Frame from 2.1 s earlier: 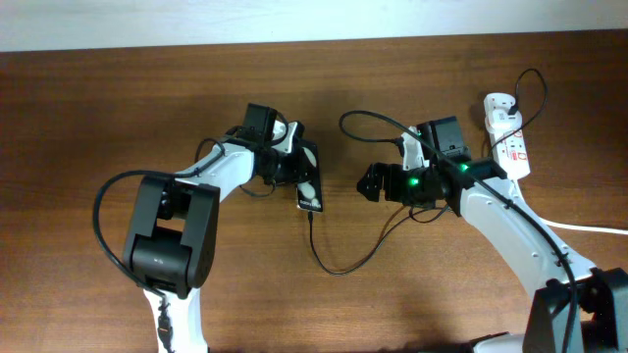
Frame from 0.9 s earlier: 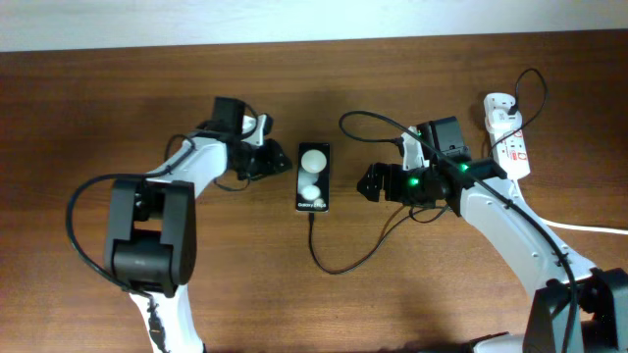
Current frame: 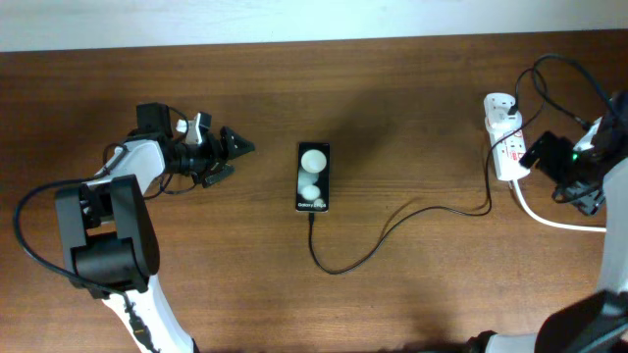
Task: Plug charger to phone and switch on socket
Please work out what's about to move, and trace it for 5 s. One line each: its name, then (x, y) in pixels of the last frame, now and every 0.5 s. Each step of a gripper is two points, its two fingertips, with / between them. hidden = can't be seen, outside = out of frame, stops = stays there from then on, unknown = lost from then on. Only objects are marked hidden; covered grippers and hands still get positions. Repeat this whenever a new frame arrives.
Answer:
robot's right gripper: (523, 162)/(565, 195) (524, 140)/(557, 171) (523, 143)/(554, 173) (527, 131)/(558, 161) (526, 133)/(556, 163) (521, 132)/(551, 162) (519, 134)/(548, 164) (516, 136)/(544, 167) (515, 144)/(543, 176) (520, 141)/(555, 170) (519, 141)/(555, 169)

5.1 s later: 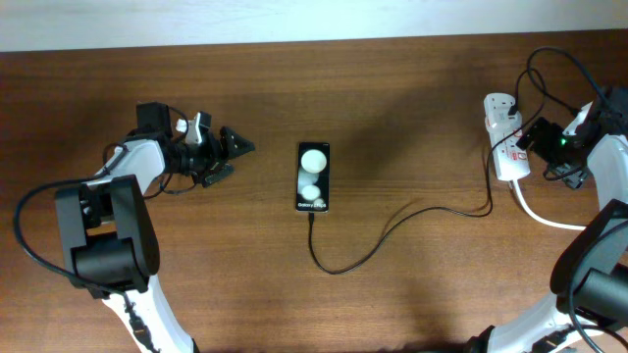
robot's left gripper: (233, 170)/(254, 148) (233, 170)/(254, 148) (167, 134)/(206, 116) (142, 148)/(186, 126) (181, 185)/(221, 174) (188, 222)/(228, 213) (185, 252)/(226, 240) (182, 228)/(230, 228) (168, 221)/(222, 224) stops

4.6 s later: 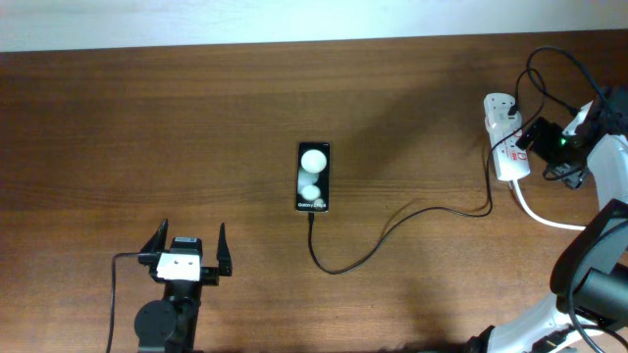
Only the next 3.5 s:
robot's right gripper: (519, 141)/(554, 169) (521, 139)/(557, 166) (511, 87)/(566, 105) (450, 142)/(499, 145) (424, 212)/(468, 205) (417, 237)/(461, 224) (415, 225)/(464, 208) (417, 224)/(467, 207)

